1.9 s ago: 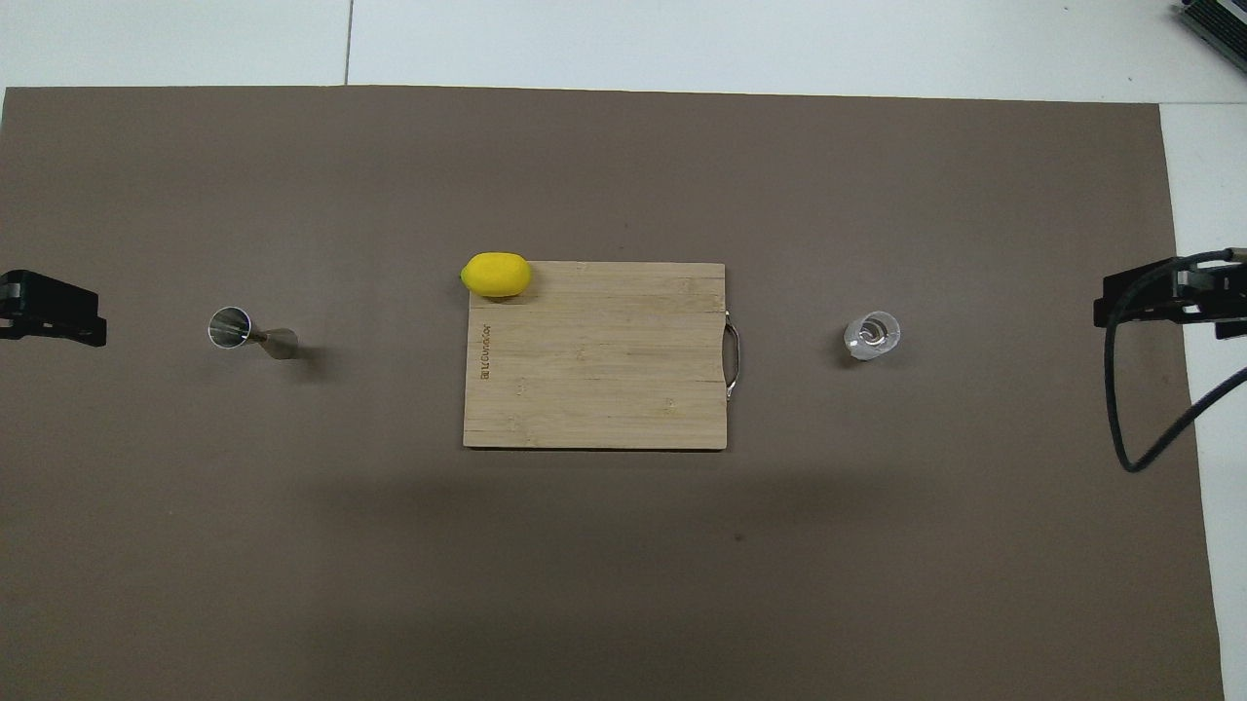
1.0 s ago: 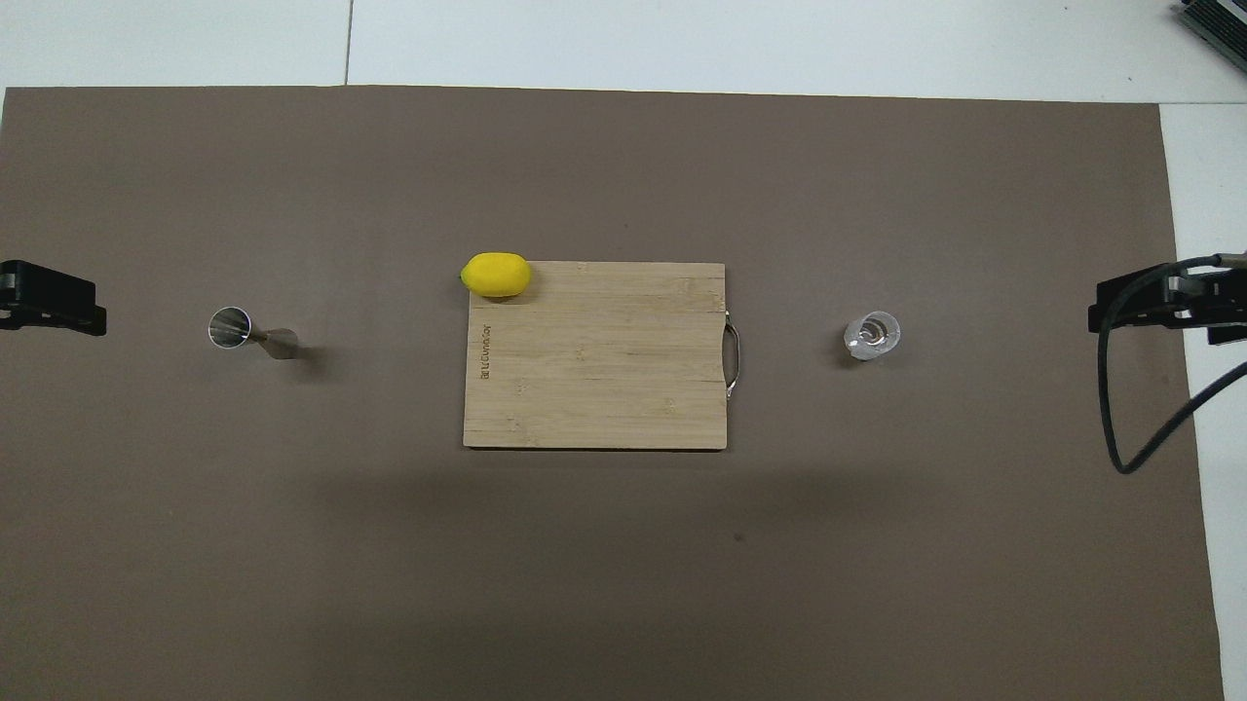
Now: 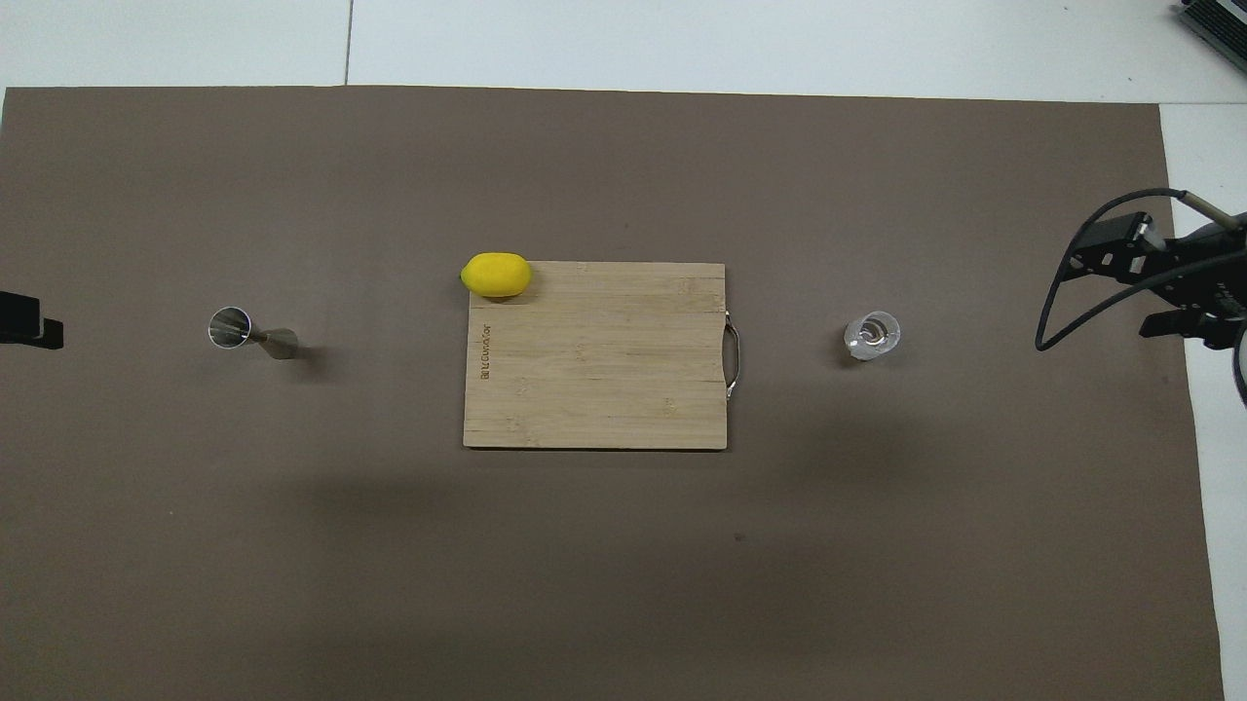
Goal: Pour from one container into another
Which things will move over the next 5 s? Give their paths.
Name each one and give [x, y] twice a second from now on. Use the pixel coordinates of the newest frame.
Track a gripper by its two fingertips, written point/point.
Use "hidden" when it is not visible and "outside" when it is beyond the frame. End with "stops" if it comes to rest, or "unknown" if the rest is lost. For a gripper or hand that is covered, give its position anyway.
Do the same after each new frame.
robot's left gripper: [50, 333]/outside [67, 330]/outside [50, 332]/outside [73, 330]/[25, 361] [89, 322]/[62, 343] [94, 343]/[83, 335] [96, 381]/[110, 339] [122, 394]/[142, 332] [139, 393]/[160, 325] [170, 378]/[181, 306] [201, 372]/[206, 300]
robot's right gripper: [1144, 323]/[1067, 271] [1132, 324]/[1063, 263] [1094, 341]/[1035, 277] [1094, 341]/[1038, 274] [1103, 341]/[1049, 272] [1094, 350]/[1038, 283] [1075, 345]/[1019, 278] [1054, 344]/[1006, 273] [1011, 339]/[993, 261] [975, 344]/[978, 268] [949, 369]/[951, 298]

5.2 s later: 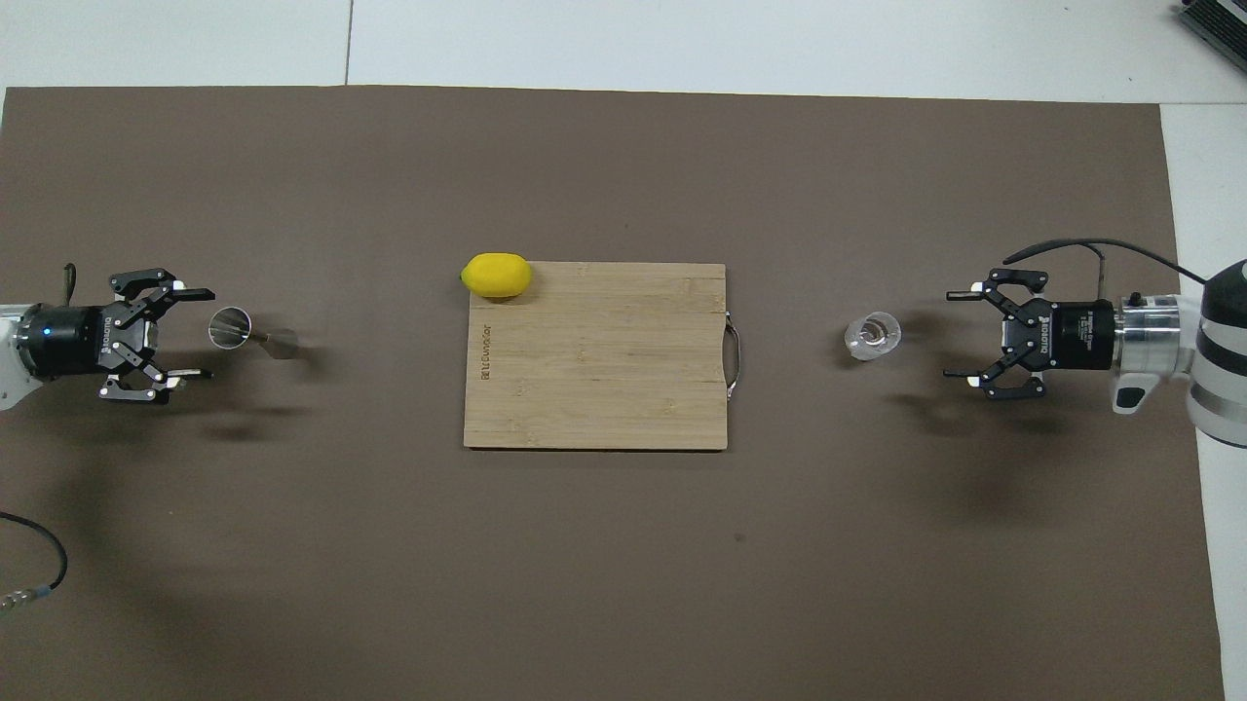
steel jigger: [251, 333] [251, 333] [251, 333] [251, 333] [251, 335] [260, 333] [288, 333] [325, 339] [373, 348] [465, 346] [535, 335]
small clear glass: [871, 337] [871, 337] [871, 337] [871, 337] [871, 337] [872, 326] [871, 306] [873, 284] [876, 262] [853, 252] [825, 265]
robot's left gripper: [208, 367]/[211, 293] [226, 369]/[228, 295] [234, 366]/[236, 299] [239, 357]/[241, 307] [243, 352]/[243, 311] [246, 349]/[247, 309] [272, 346]/[274, 305] [321, 355]/[326, 313] [383, 366]/[388, 322] [473, 366]/[476, 322] [542, 348]/[540, 305]
robot's right gripper: [937, 369]/[939, 299] [912, 372]/[914, 305] [880, 369]/[879, 303] [864, 365]/[863, 299] [862, 362]/[861, 301] [857, 344]/[857, 308] [860, 325]/[860, 289] [861, 300]/[863, 264] [854, 270]/[858, 231] [838, 272]/[841, 231] [810, 289]/[812, 249]

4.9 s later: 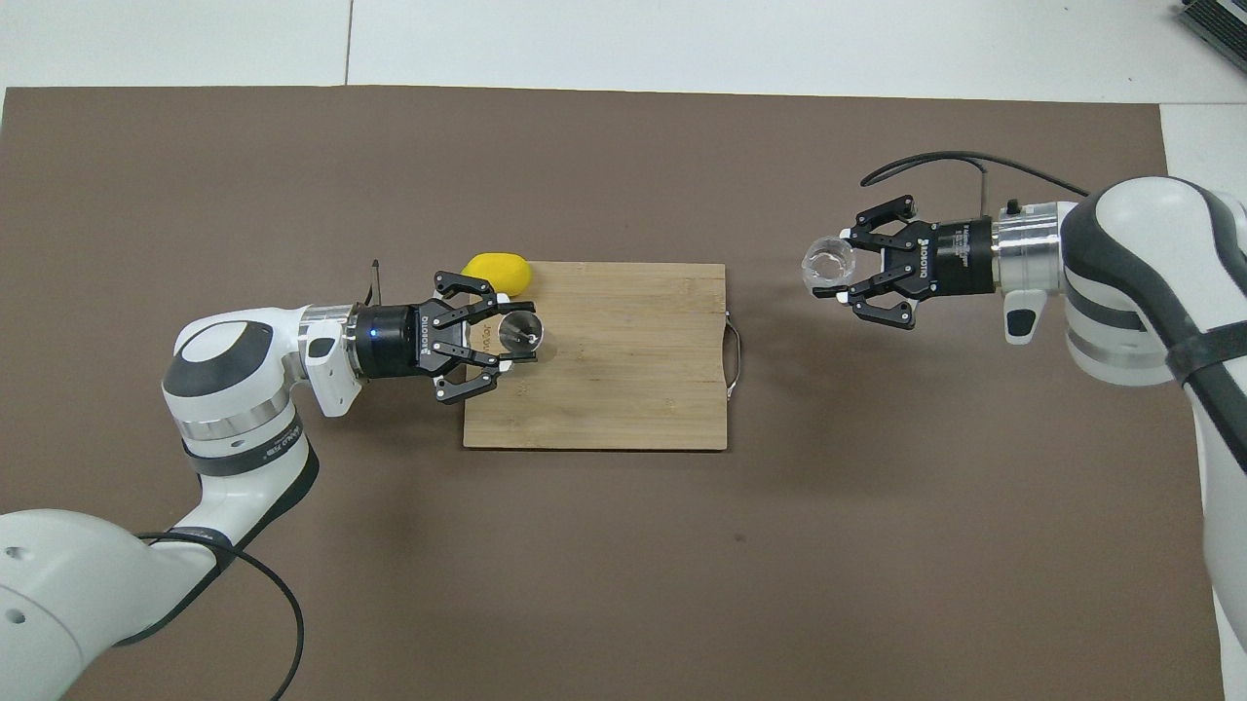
steel jigger: [524, 337] [589, 328] [622, 329] [636, 334] stops
small clear glass: [828, 265] [810, 263] [810, 261] [796, 262] [772, 268] [753, 279] [729, 290] [701, 298] [700, 309] [682, 304] [680, 302]
robot's left gripper: [531, 351]/[529, 308] [603, 341]/[596, 300] [649, 342]/[637, 302] [651, 348]/[638, 309] [649, 354]/[633, 305] [638, 368]/[615, 298] [586, 379]/[566, 309] [494, 384]/[480, 312] [387, 407]/[379, 332] [314, 432]/[313, 356] [221, 437]/[228, 358]
robot's right gripper: [815, 289]/[817, 248] [795, 288]/[797, 247] [798, 286]/[799, 244] [783, 288]/[784, 246] [760, 293]/[760, 251] [743, 307]/[741, 264] [710, 317]/[707, 274] [690, 330]/[685, 288] [696, 333]/[691, 291] [681, 327]/[678, 284] [677, 324]/[674, 281]

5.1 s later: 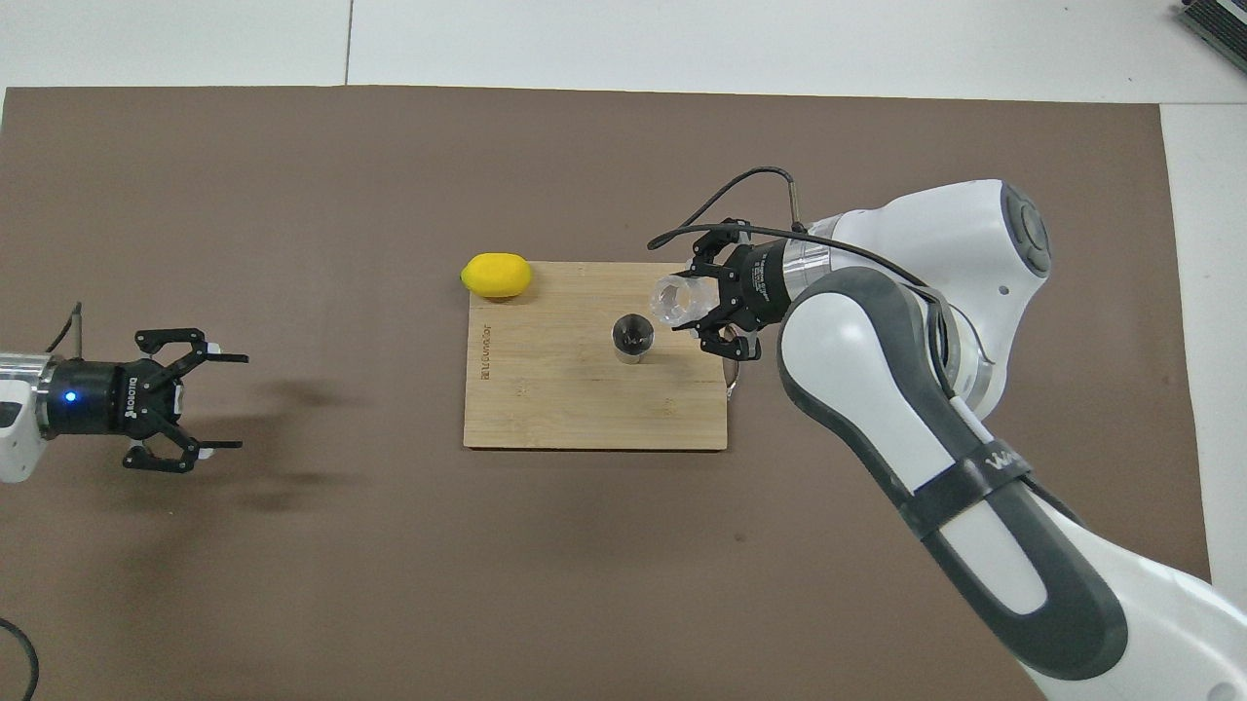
small clear glass: [680, 302] [672, 310] [673, 307] [664, 302] [664, 298] [661, 299] [662, 299] [655, 306] [650, 313] [654, 318] [657, 323]
robot's left gripper: [196, 433]/[206, 354] [106, 438]/[122, 355] [31, 446]/[44, 357] [44, 431]/[40, 340] [87, 413]/[43, 333] [112, 407]/[11, 377] [59, 390]/outside [19, 391]/outside [29, 405]/outside [107, 368]/outside [161, 329]/[62, 341]

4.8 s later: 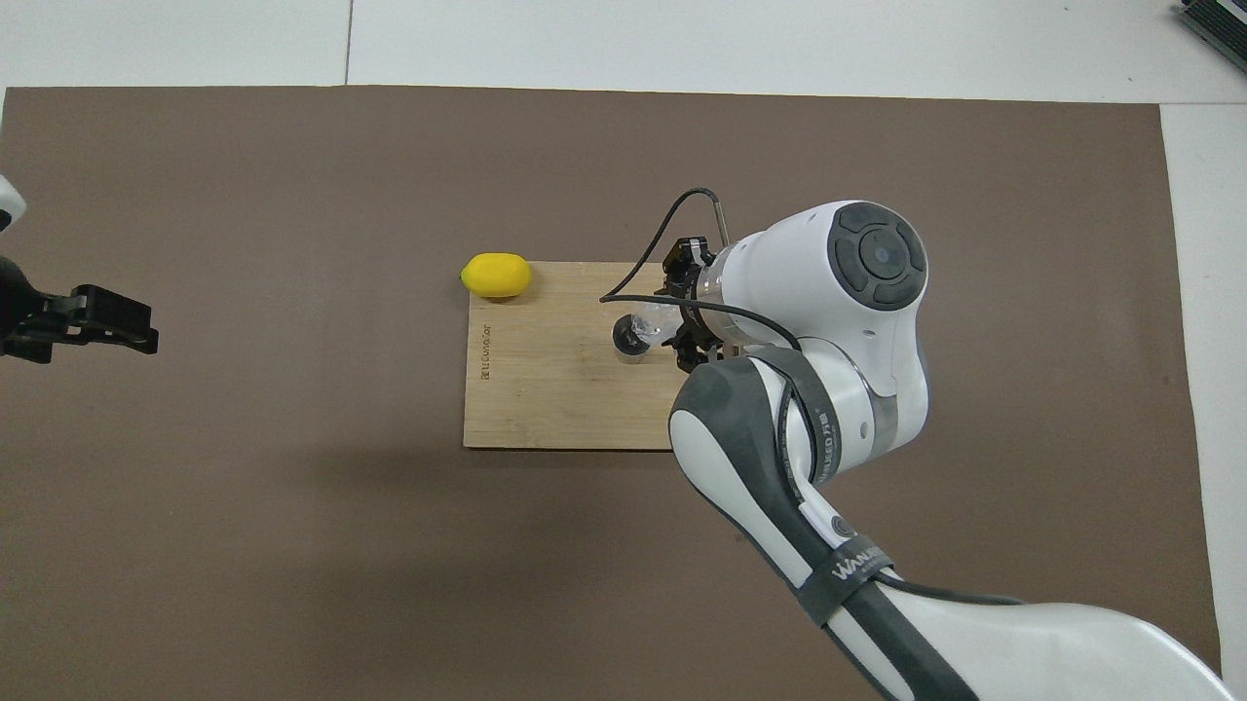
small clear glass: [657, 323] [657, 323] [657, 321] [657, 321] [654, 321] [666, 296] [707, 251] [860, 201] [921, 224] [937, 274] [922, 307]
robot's left gripper: [147, 339]/[47, 349] [173, 328]/[75, 340] [188, 319]/[91, 331] [184, 316]/[87, 330] [182, 315]/[85, 330] [181, 315]/[83, 330] [177, 315]/[79, 330] [174, 313]/[76, 328] [172, 315]/[73, 331] [164, 332]/[63, 347] [149, 344]/[46, 362]
robot's right gripper: [669, 337]/[662, 295] [669, 337]/[662, 296] [668, 334]/[661, 292] [672, 333]/[664, 291] [668, 334]/[660, 292] [666, 321]/[661, 278] [730, 260]/[734, 214] [844, 222]/[857, 178] [906, 259]/[919, 219] [921, 304]/[931, 268] [898, 328]/[906, 293]

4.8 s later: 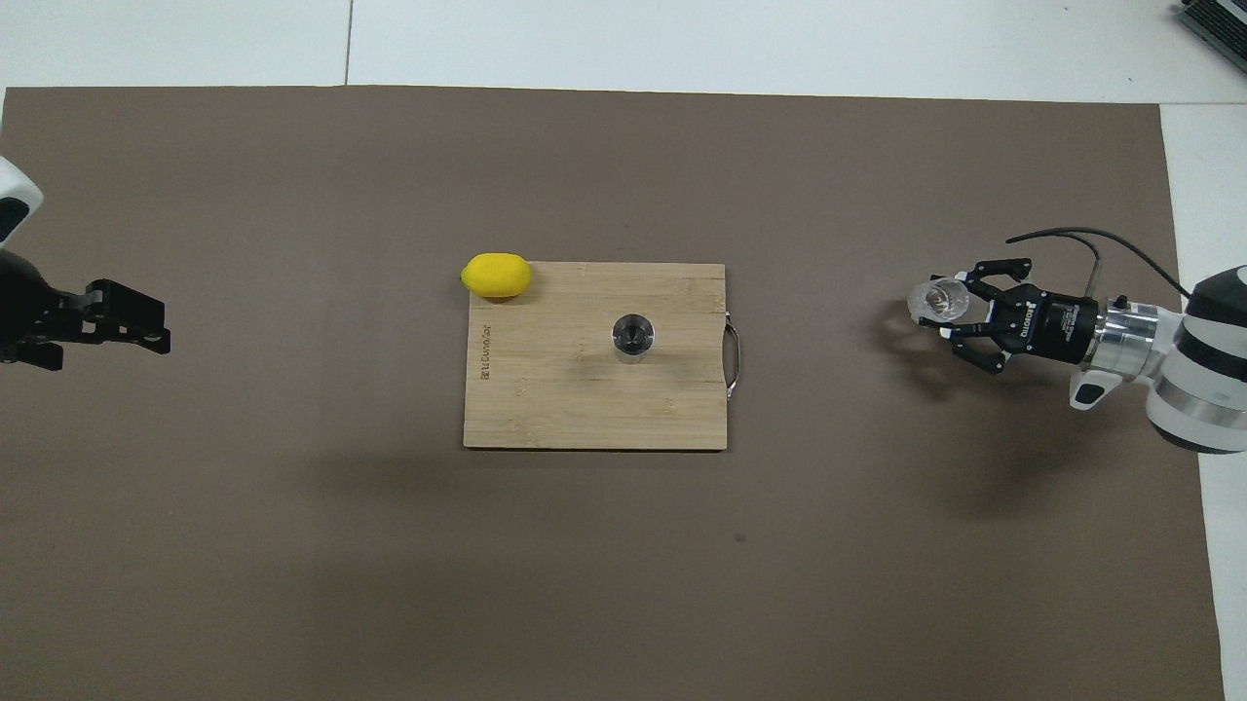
small clear glass: [939, 302] [884, 320] [875, 325] stops
robot's left gripper: [154, 341]/[52, 358] [140, 349]/[35, 367] [141, 350]/[36, 368] [141, 349]/[37, 367] [144, 348]/[39, 365] [130, 331]/[24, 350] [113, 322]/[5, 343] stops
robot's right gripper: [912, 322]/[921, 286] [863, 337]/[869, 302] [859, 339]/[865, 303] [866, 351]/[878, 286] [914, 317]/[932, 243] [988, 337]/[977, 261] [1062, 332]/[992, 285] [1151, 341]/[1053, 308] [1241, 363]/[1129, 334] [1231, 373]/[1119, 351] [1226, 364]/[1115, 344]

